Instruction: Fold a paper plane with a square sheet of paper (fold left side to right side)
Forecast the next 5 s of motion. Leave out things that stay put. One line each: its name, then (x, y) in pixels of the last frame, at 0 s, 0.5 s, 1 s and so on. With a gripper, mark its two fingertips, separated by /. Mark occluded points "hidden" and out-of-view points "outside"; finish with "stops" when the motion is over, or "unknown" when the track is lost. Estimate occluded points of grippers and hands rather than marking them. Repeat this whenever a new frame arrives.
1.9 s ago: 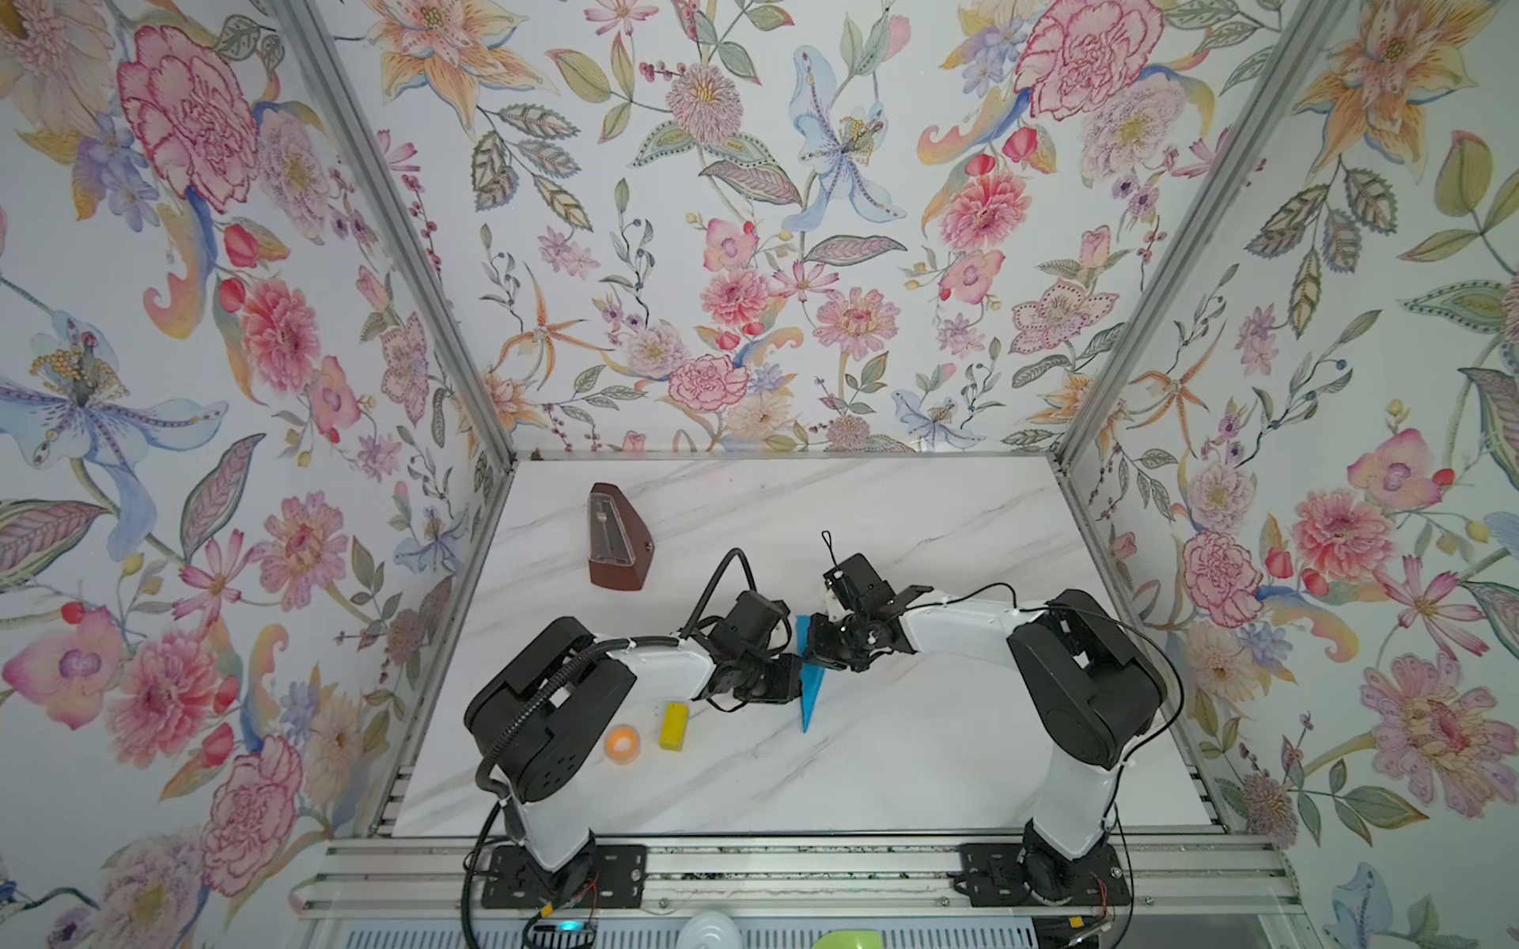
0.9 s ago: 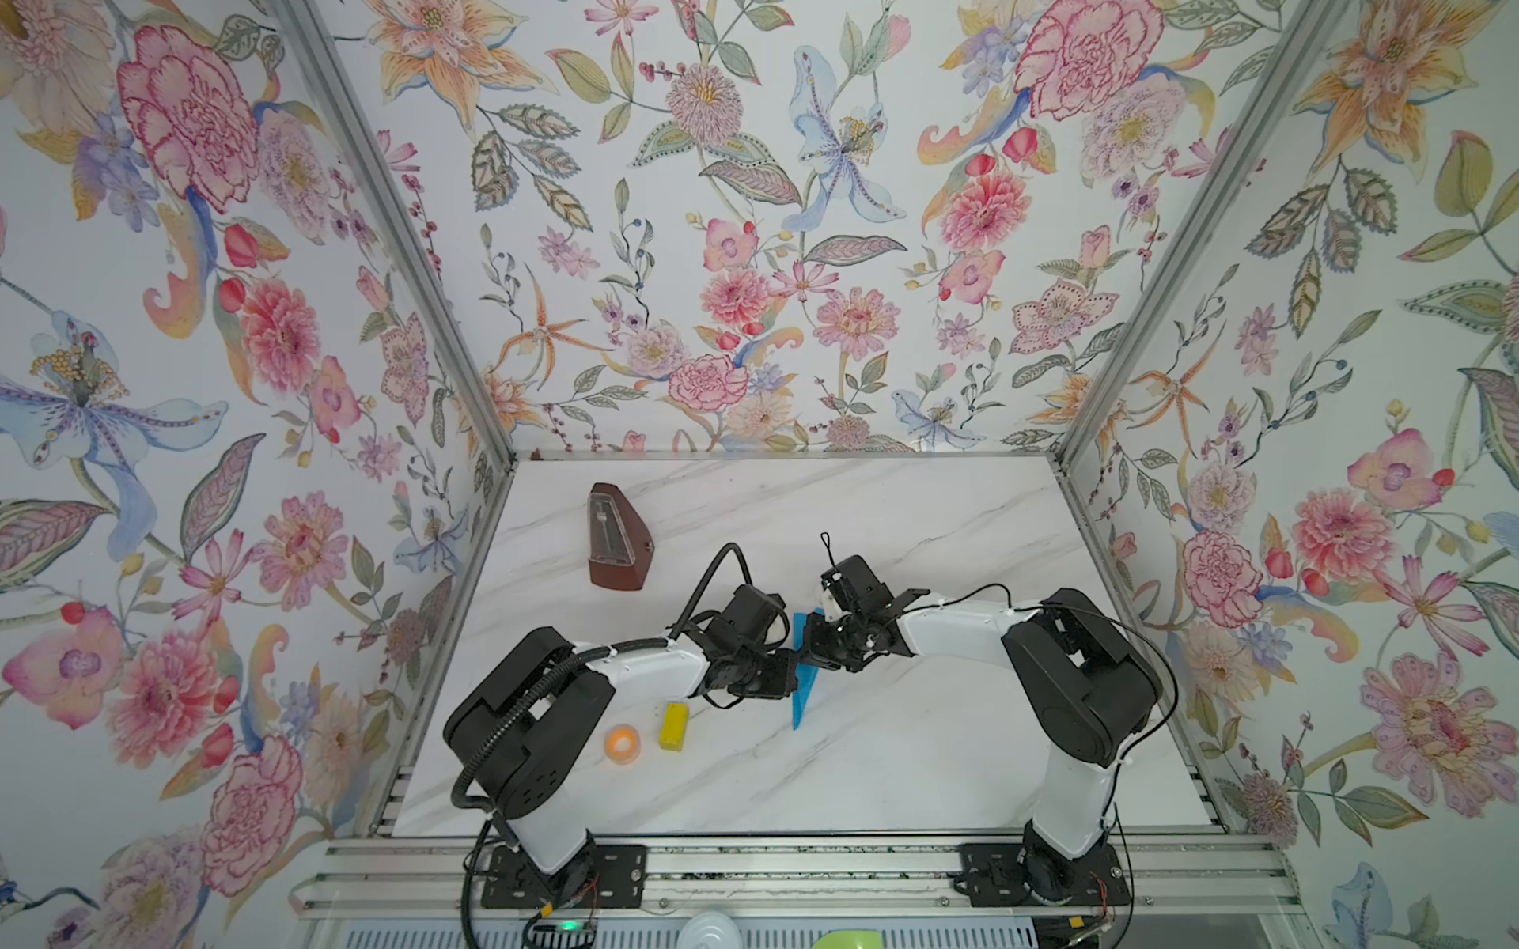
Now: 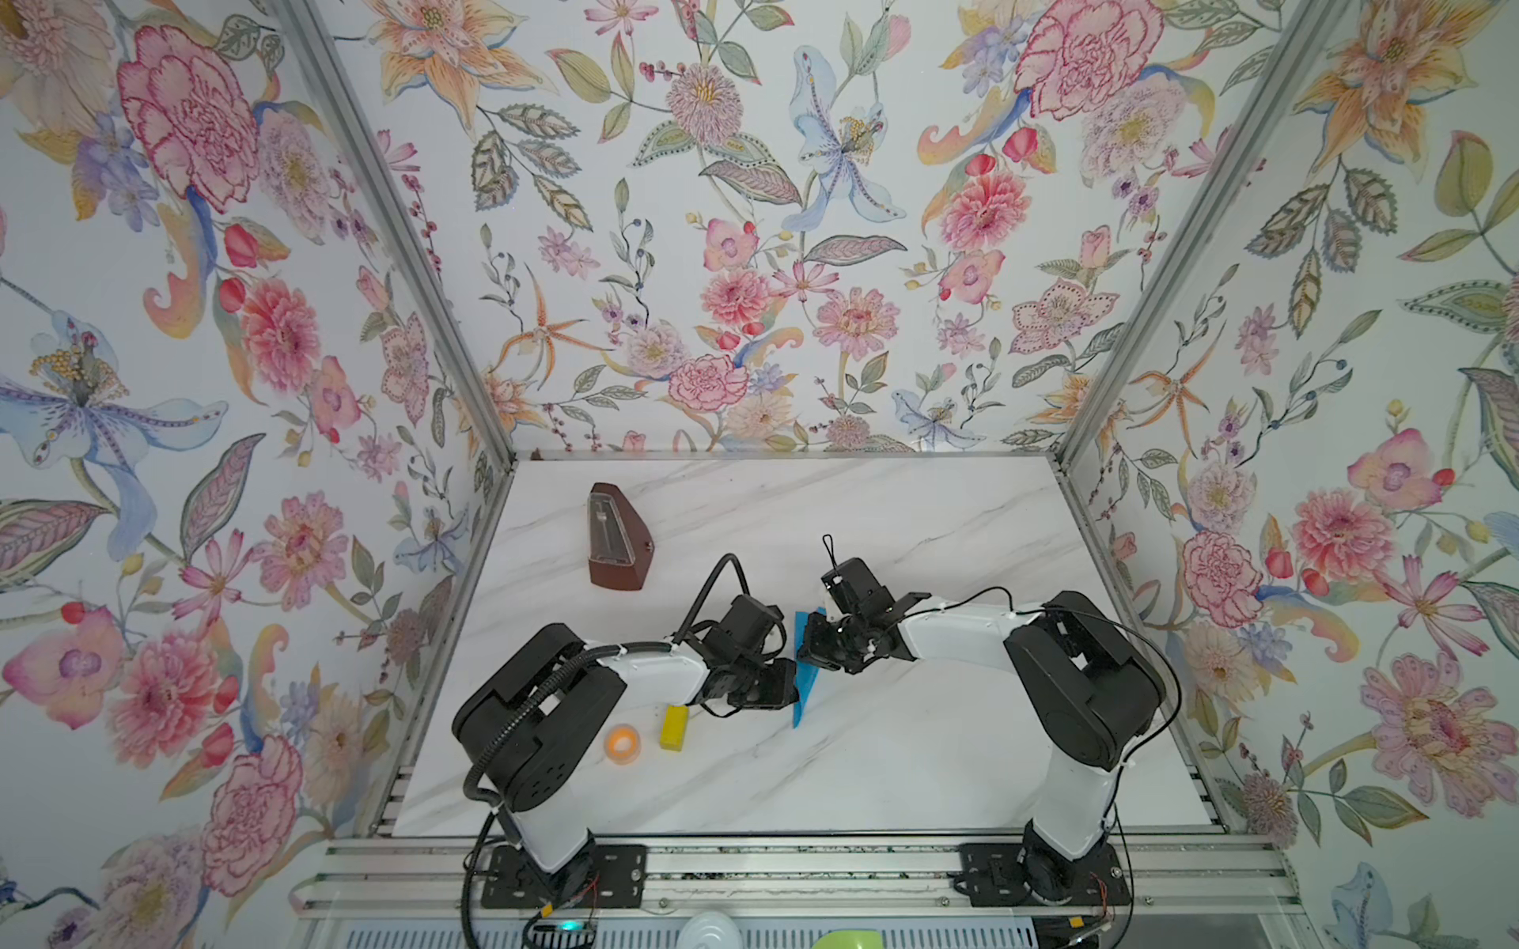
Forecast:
right gripper: (805, 660)/(807, 652) (808, 658)/(811, 651) (809, 657)/(812, 650) (809, 657)/(812, 650) (809, 657)/(812, 650) (809, 657)/(812, 650) (824, 656)/(825, 649) (831, 663)/(831, 656) (824, 683)/(824, 676) (818, 688)/(818, 681) (800, 688)/(800, 681)

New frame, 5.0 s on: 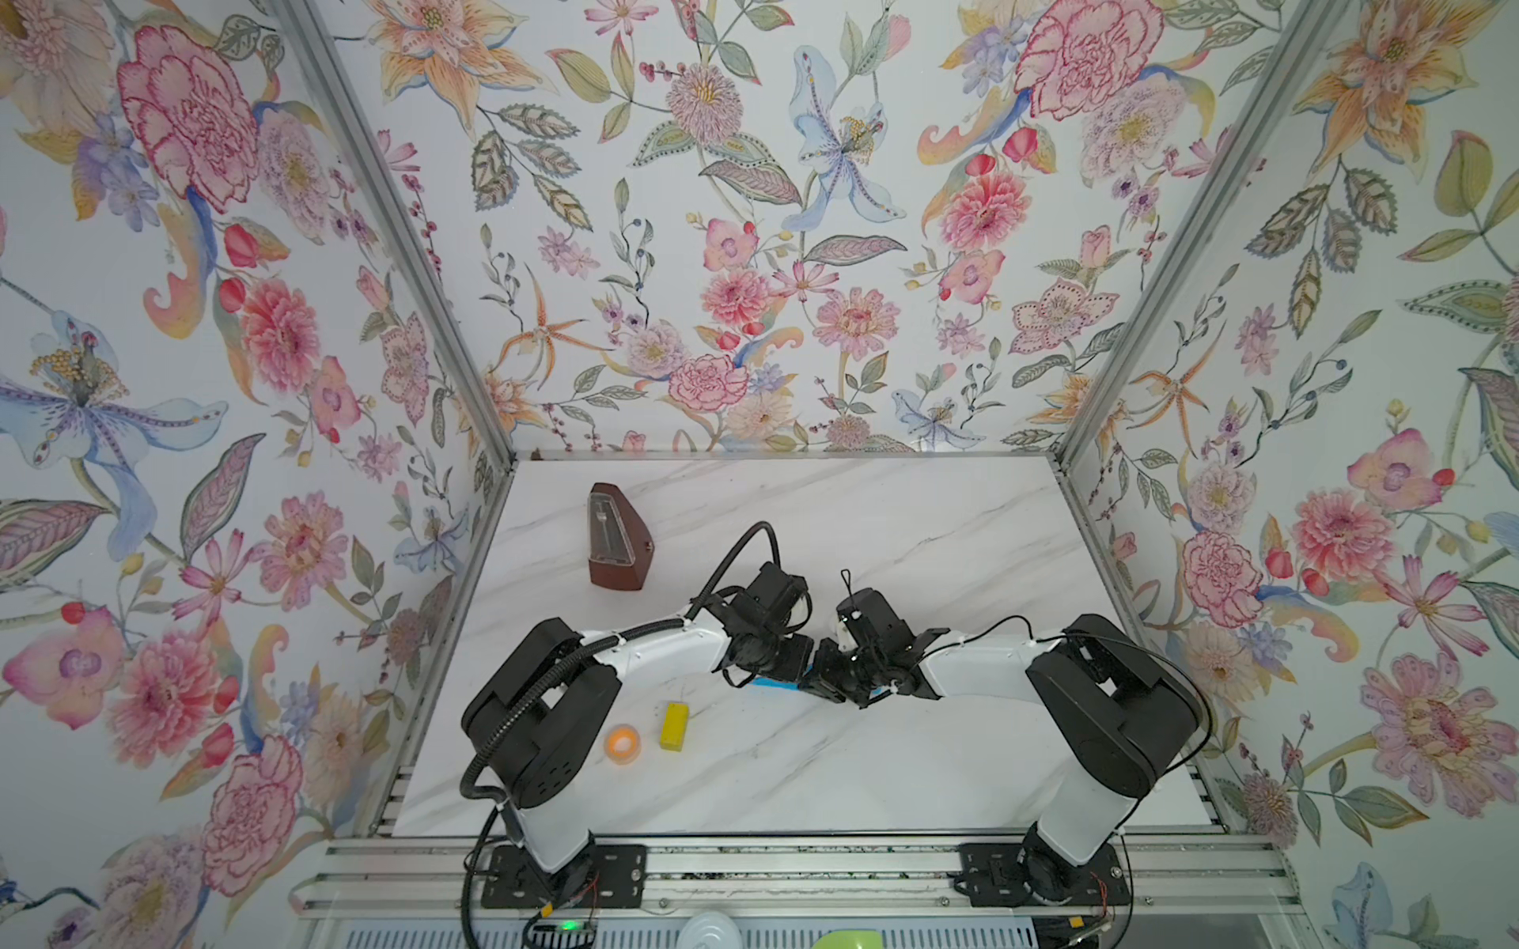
left gripper: (802, 679)/(805, 671) (800, 695)/(802, 688) (800, 698)/(802, 690) (772, 692)/(774, 685) (738, 691)/(740, 684) (752, 678)/(755, 671) (764, 687)/(767, 680) (753, 688)/(756, 681) (746, 682)/(749, 675) (778, 688)/(781, 681) (776, 688)/(778, 681)

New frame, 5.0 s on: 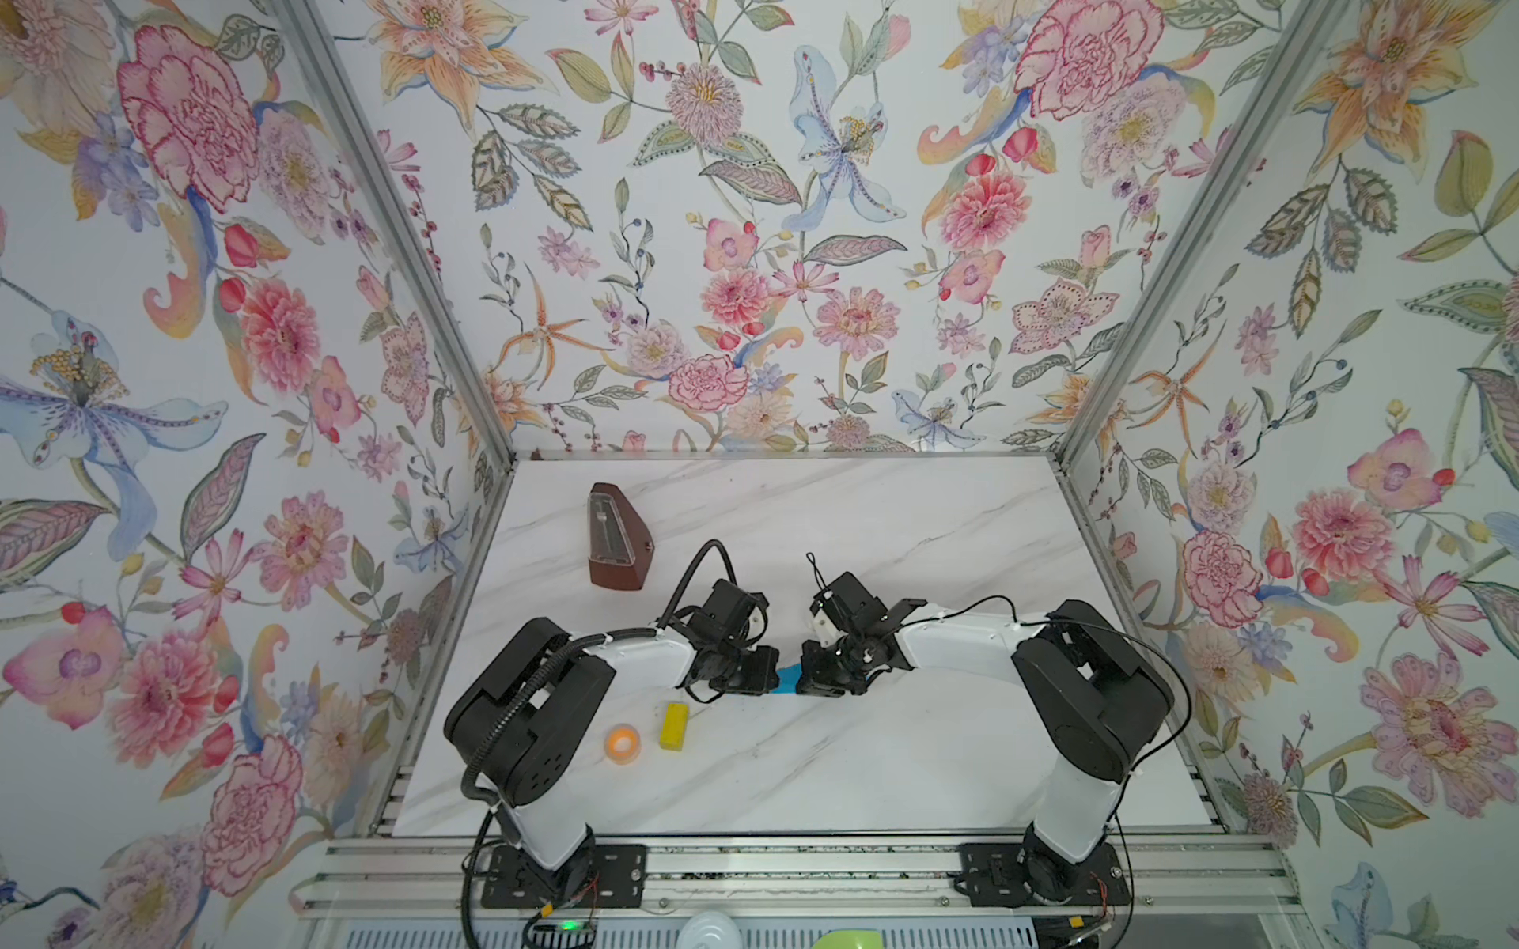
blue folded paper: (807, 676) (813, 676) (810, 678) (809, 679) (805, 682) (798, 690) (808, 690) (823, 688) (838, 686) stops
left gripper: (776, 688)/(778, 681) (776, 688)/(778, 681) (778, 690)/(780, 683) (760, 652)/(760, 645) (753, 643)/(753, 636) (759, 657)/(759, 650) (779, 682)/(779, 675) (804, 698)/(805, 691) (828, 714)/(831, 707) (822, 699)/(823, 692) (799, 677)/(799, 670)
right gripper: (797, 693)/(797, 686) (851, 693)/(851, 686) (886, 687)/(886, 680) (822, 648)/(822, 641) (787, 671)/(788, 664) (790, 709)/(791, 702) (810, 708)/(812, 701) (818, 676)/(819, 668) (826, 643)/(826, 636) (832, 653)/(833, 646) (834, 659)/(834, 651)

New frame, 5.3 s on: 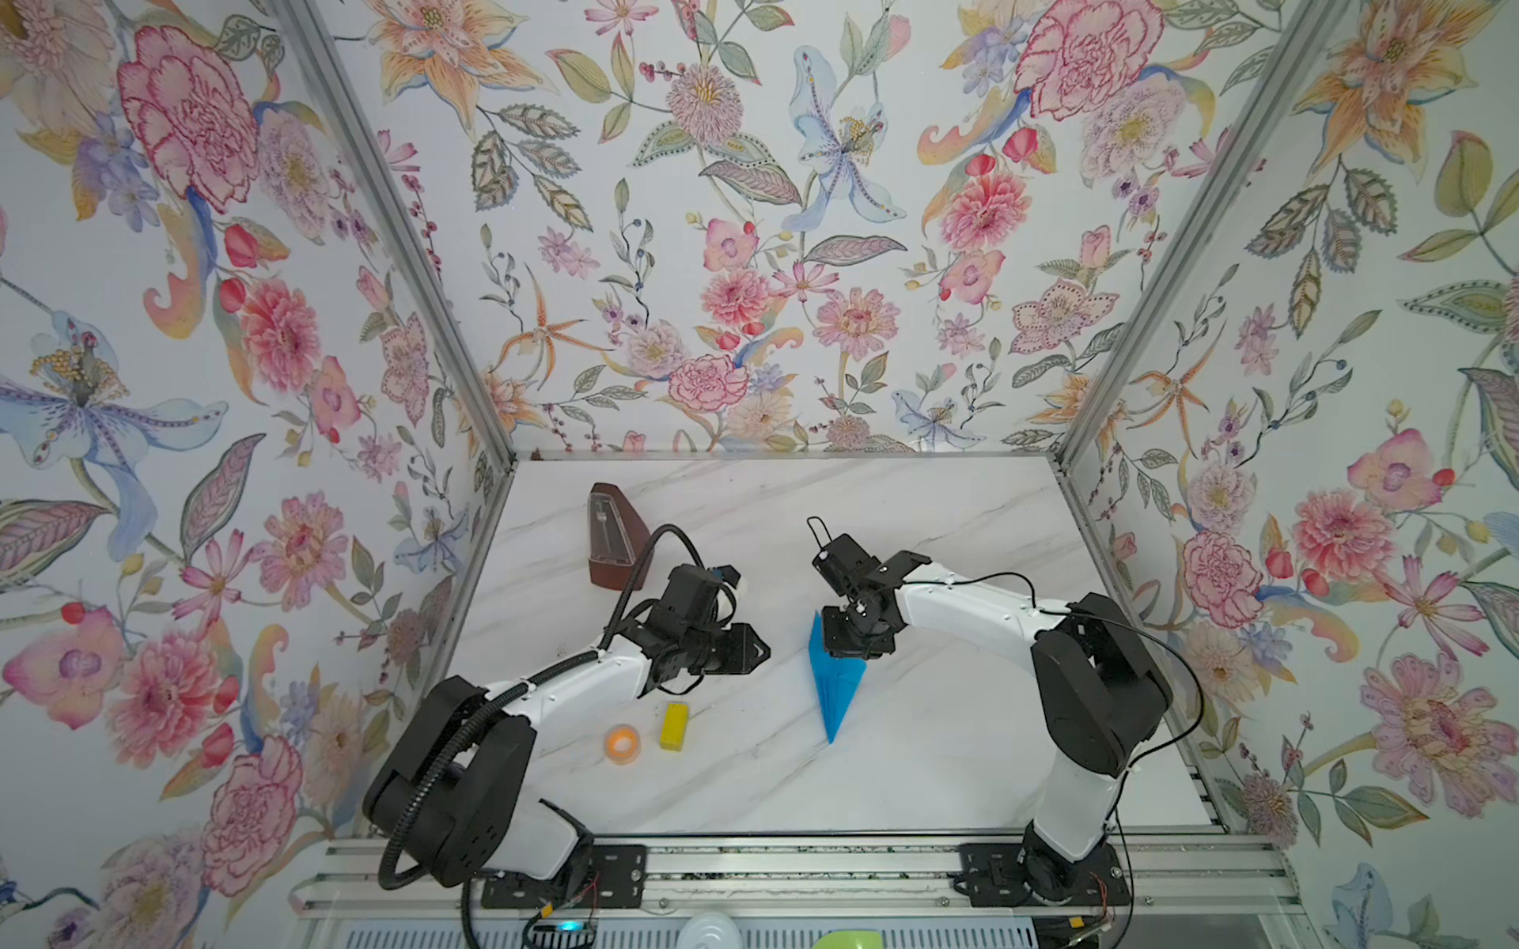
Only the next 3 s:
blue folded paper: (835, 669) (831, 674) (828, 634) (832, 588) (840, 562) stops
left gripper: (769, 657)/(769, 650) (768, 658)/(768, 651) (750, 651)/(750, 644) (718, 641)/(718, 633) (676, 625)/(676, 618) (649, 613)/(649, 604) (631, 614)/(631, 603)
right gripper: (831, 657)/(828, 650) (807, 658)/(807, 651) (802, 623)/(802, 616) (805, 575)/(805, 567) (849, 539)/(851, 521) (929, 566)/(937, 531) (992, 629)/(1006, 595)

